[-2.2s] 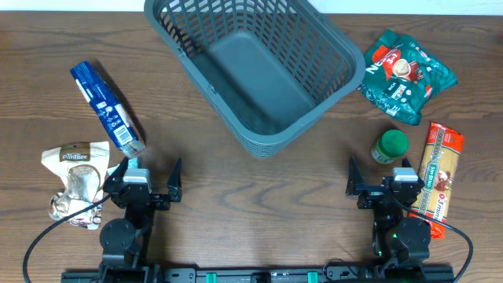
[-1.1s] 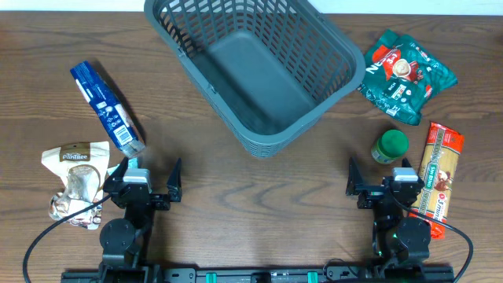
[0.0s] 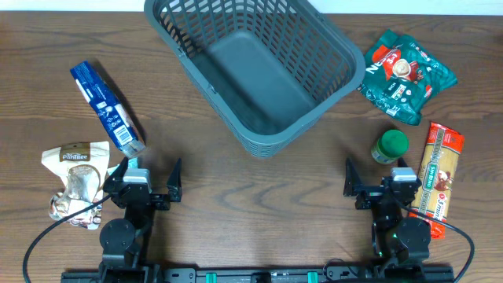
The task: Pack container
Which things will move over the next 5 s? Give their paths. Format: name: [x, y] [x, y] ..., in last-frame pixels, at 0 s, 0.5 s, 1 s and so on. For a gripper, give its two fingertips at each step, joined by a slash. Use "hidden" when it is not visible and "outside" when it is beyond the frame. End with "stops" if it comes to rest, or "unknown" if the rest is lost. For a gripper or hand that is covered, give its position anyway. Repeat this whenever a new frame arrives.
robot's left gripper: [135, 160]/[177, 163] [130, 160]/[172, 161] [115, 120]/[164, 117] [112, 109]/[165, 108] [113, 61]/[163, 61] [168, 35]/[197, 43] [186, 31]/[216, 45] [193, 33]/[220, 47] [195, 42]/[222, 55] [193, 51]/[220, 65] [195, 60]/[221, 73]
robot's right gripper: [354, 159]/[395, 158] [349, 158]/[385, 157] [358, 139]/[401, 141] [368, 124]/[413, 125] [386, 97]/[386, 97] [329, 103]/[329, 103] [310, 79]/[310, 79] [317, 64]/[317, 64] [341, 60]/[341, 60] [339, 59]/[339, 59] [343, 57]/[343, 57]

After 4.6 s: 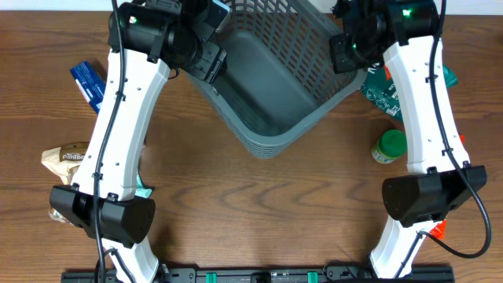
robot's left gripper: [193, 52]/[220, 66] [195, 62]/[221, 76] [199, 77]/[225, 90] [207, 89]/[233, 103] [211, 99]/[233, 108] [220, 107]/[242, 116] [227, 110]/[249, 122] [212, 88]/[235, 99] [123, 55]/[153, 57] [72, 66]/[103, 59] [65, 70]/[95, 61]
robot's right gripper: [340, 58]/[340, 58] [345, 57]/[345, 57] [350, 51]/[350, 51] [353, 43]/[353, 43] [349, 31]/[349, 31] [353, 20]/[353, 20] [370, 17]/[372, 17] [355, 26]/[366, 24] [384, 44]/[384, 44] [307, 106]/[307, 106] [300, 148]/[300, 148]

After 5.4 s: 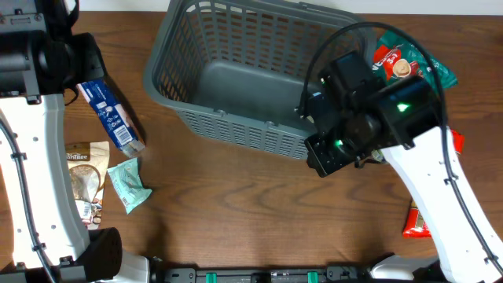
grey plastic basket: [259, 77] [260, 71] [260, 67] [260, 64] [261, 61] [262, 60] [262, 58] [262, 55] stops
robot's right gripper: [313, 161]/[313, 161] [317, 137]/[317, 137] [310, 136]/[310, 136] [284, 135]/[284, 135] [275, 129]/[275, 129] [263, 123]/[263, 123] [258, 115]/[258, 115] [260, 107]/[260, 107] [256, 101]/[257, 100] [248, 150]/[267, 128] [344, 24]/[400, 23]

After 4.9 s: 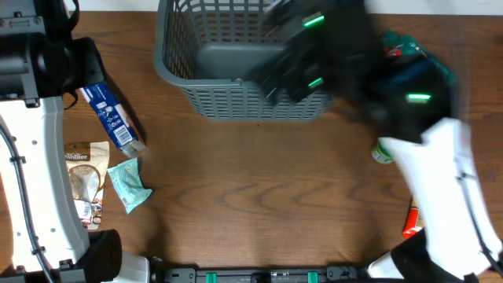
green Nescafe coffee bag: [405, 76] [405, 76] [405, 76] [405, 76] [404, 76] [403, 75] [399, 74] [403, 72] [393, 64] [331, 47] [269, 31]
robot's left gripper: [65, 75]/[96, 66] [68, 75]/[98, 66] [68, 78]/[99, 70] [69, 82]/[100, 75] [70, 84]/[101, 77] [70, 86]/[101, 78] [72, 88]/[103, 81] stops
robot's right gripper: [265, 64]/[313, 41] [490, 36]/outside [426, 57]/[452, 81] [409, 72]/[432, 92] [411, 71]/[433, 88] [401, 78]/[420, 96] [406, 82]/[406, 83] [405, 86]/[405, 87] [465, 51]/[466, 51] outside [290, 13]/[292, 12]

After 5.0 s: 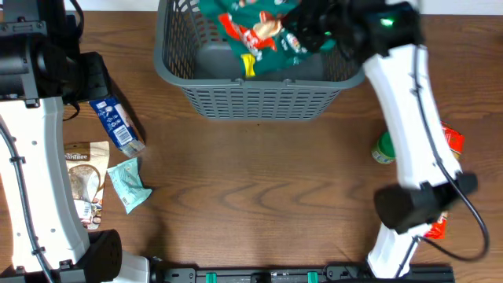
green Nescafe coffee bag: [265, 30] [267, 57] [271, 57] [273, 61] stops
robot's left gripper: [74, 91]/[105, 84] [76, 89]/[107, 82] [76, 89]/[107, 82] [76, 88]/[107, 81] [76, 88]/[107, 81] [40, 91]/[70, 79] [8, 111]/[34, 92] stops
robot's right gripper: [289, 16]/[290, 15] [280, 55]/[280, 54] [268, 71]/[285, 47] [356, 3]/outside [433, 59]/[482, 79] [403, 118]/[446, 139] [385, 124]/[421, 141] [376, 130]/[410, 146] [373, 132]/[406, 148] [368, 142]/[401, 158] [371, 143]/[396, 156]

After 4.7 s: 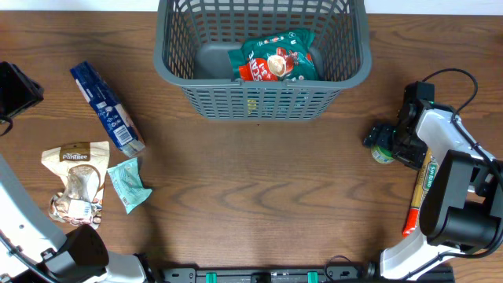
small jar with green lid: [390, 146] [390, 148] [389, 148] [400, 126] [406, 33] [301, 29] hidden hidden [222, 96] stops
robot's left gripper: [10, 110]/[35, 92] [10, 110]/[35, 92] [10, 110]/[35, 92] [10, 110]/[35, 92] [10, 110]/[35, 92] [12, 110]/[37, 92] [13, 110]/[38, 92] [13, 110]/[38, 92] [13, 109]/[38, 91] [14, 109]/[39, 91] [21, 106]/[46, 88]
robot's right gripper: [368, 142]/[400, 158] [373, 144]/[394, 154] [373, 144]/[393, 154] [382, 125]/[403, 136] [405, 25]/[439, 22] [276, 38]/[294, 9] [256, 63]/[269, 41] [250, 69]/[273, 37] [384, 16]/[436, 19] [474, 70]/outside [453, 161]/[490, 194]

